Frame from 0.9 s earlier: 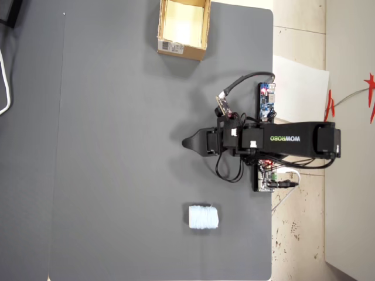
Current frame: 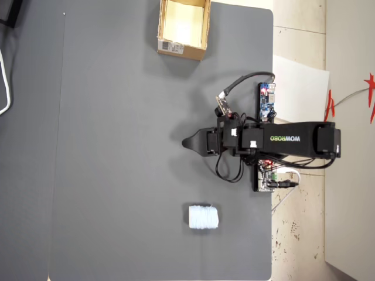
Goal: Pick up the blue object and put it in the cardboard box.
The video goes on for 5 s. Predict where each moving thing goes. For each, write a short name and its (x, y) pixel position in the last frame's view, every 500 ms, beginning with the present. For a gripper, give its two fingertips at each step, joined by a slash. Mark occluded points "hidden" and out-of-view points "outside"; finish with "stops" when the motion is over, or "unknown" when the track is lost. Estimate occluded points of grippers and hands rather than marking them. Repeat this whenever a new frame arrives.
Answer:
light blue thread spool: (203, 217) (203, 217) (203, 217) (203, 217) (203, 217) (203, 217) (203, 217) (203, 217) (203, 218) (197, 207) (189, 193)
black robot gripper: (182, 143)/(185, 143) (182, 139)/(185, 139) (182, 136)/(185, 137) (181, 135)/(185, 136) (184, 140)/(188, 140) (187, 163)/(192, 159) (193, 203)/(199, 182) (201, 226)/(205, 199) (205, 230)/(206, 206) (197, 220)/(200, 198) (186, 207)/(193, 187)

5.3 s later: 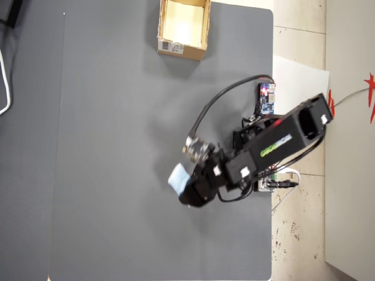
light blue thread spool: (185, 184) (179, 140) (182, 88) (187, 49) (190, 22) (174, 11) stops
black robot gripper: (180, 200)/(189, 181) (171, 148)/(181, 141) (174, 83)/(183, 94) (181, 37)/(187, 59) (186, 6)/(187, 32) (179, 5)/(183, 35) (165, 50)/(173, 66) (164, 106)/(172, 109) (175, 128)/(180, 130) (179, 132)/(183, 133) (182, 133)/(185, 133)

